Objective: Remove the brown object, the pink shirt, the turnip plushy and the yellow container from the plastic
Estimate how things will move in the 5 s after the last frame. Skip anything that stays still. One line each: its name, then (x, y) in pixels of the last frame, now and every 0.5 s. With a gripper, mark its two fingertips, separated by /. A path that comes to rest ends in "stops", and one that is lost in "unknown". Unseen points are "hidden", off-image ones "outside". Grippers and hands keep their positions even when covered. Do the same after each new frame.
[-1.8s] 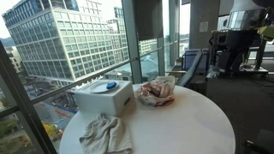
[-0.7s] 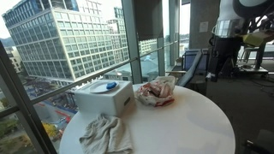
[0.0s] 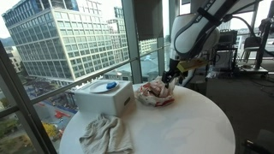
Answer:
pink shirt: (157, 90) (157, 90) (157, 90) (157, 91) (157, 90) (156, 89) (163, 76) (182, 62) (194, 74) (195, 97) (196, 102)
brown wooden object: (155, 90) (155, 90) (155, 90) (155, 91) (155, 86) (156, 81) (163, 66) (180, 50) (192, 62) (194, 87) (192, 98)
gripper: (180, 84)/(168, 88) (162, 88)/(151, 91) (160, 86)/(150, 90) (160, 90)/(152, 94) (158, 91)/(155, 93) (158, 85)/(155, 87) (163, 68)/(159, 70) (181, 46)/(176, 48) (197, 58)/(192, 61) (195, 87)/(191, 89) (195, 100)/(191, 103)

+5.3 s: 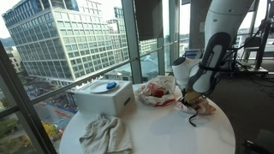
turnip plushy: (159, 93) (159, 93) (159, 93) (159, 93) (159, 93) (159, 93) (160, 91) (167, 87) (184, 102) (192, 113) (191, 115)
gripper: (195, 104)/(190, 106) (194, 88)/(185, 96) (179, 78)/(168, 85) (167, 87)/(156, 92) (164, 91)/(154, 96) (162, 93)/(155, 97) (160, 90)/(157, 91) (164, 82)/(162, 83) (181, 96)/(179, 98) (187, 105)/(183, 109) (179, 85)/(168, 90)

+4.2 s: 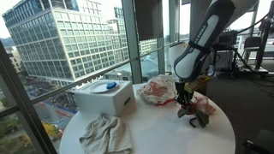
turnip plushy: (192, 112) (192, 114) (191, 116) (190, 118) stops
yellow container: hidden hidden hidden hidden hidden hidden hidden hidden hidden (164, 94) (174, 104)
gripper: (187, 107)/(185, 108) (184, 96)/(177, 101) (176, 84)/(164, 89) (168, 90)/(157, 94) (164, 89)/(154, 93) (164, 94)/(154, 99) (163, 98)/(154, 102) (158, 98)/(152, 100) (156, 87)/(149, 89) (167, 92)/(160, 96) (179, 102)/(173, 107)

